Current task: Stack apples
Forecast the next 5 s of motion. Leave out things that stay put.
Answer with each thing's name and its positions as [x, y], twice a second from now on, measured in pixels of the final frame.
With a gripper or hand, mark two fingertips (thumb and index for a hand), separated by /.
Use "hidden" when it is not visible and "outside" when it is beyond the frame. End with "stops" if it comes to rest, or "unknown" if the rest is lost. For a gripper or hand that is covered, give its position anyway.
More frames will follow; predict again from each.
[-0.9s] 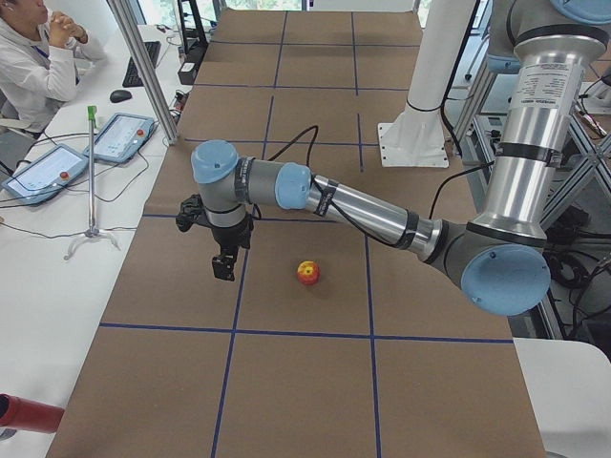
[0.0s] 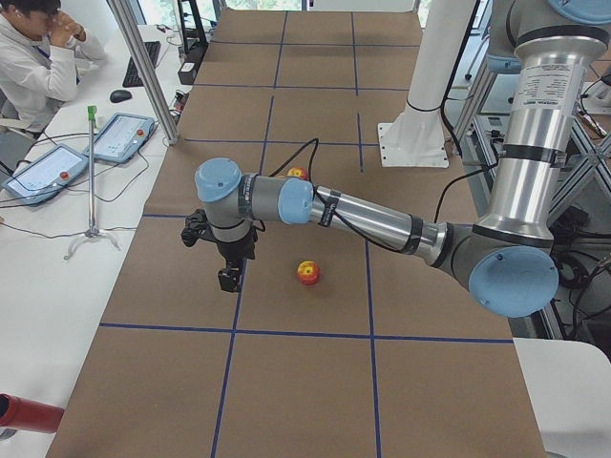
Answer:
red-yellow apple: [307, 273] [307, 273] [307, 273] [307, 273] [307, 273] [301, 239] [295, 205] [293, 177] [293, 168] [294, 171] [294, 173]
black robot gripper: [229, 291]/[232, 283] [265, 281]/[268, 269] [293, 276]/[296, 260] [300, 282]/[302, 264] [306, 289]/[308, 268] [299, 254]/[302, 234] [292, 219]/[295, 201] [291, 189]/[294, 172] [292, 179]/[294, 163] stops

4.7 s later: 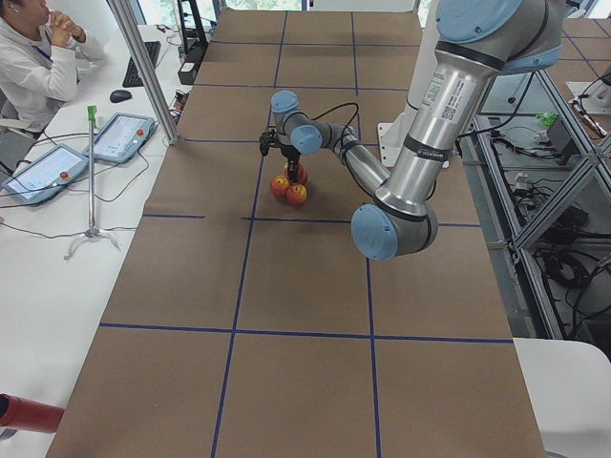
black robot gripper: [293, 182]/[295, 167] [292, 182]/[294, 166] [292, 181]/[294, 165] [285, 199]/[287, 184] [270, 240]/[272, 228] [255, 280]/[257, 271] [246, 303]/[249, 295] [238, 320]/[242, 312] [237, 318]/[241, 310] [234, 321]/[238, 312] [230, 325]/[234, 316]
human hand on the left: [56, 15]/[70, 22] [57, 15]/[70, 22] [57, 15]/[70, 22] [57, 15]/[70, 21] [57, 14]/[70, 20] [56, 13]/[69, 19] [57, 16]/[69, 22] [60, 24]/[72, 30] [76, 60]/[89, 68] [83, 80]/[94, 88] [86, 94]/[94, 103]
human hand on the right: [65, 21]/[57, 14] [65, 21]/[58, 14] [65, 21]/[58, 14] [65, 21]/[58, 14] [65, 20]/[57, 13] [65, 19]/[56, 13] [65, 21]/[57, 15] [68, 29]/[61, 23] [83, 61]/[83, 67] [86, 73]/[88, 81] [84, 76]/[86, 83]

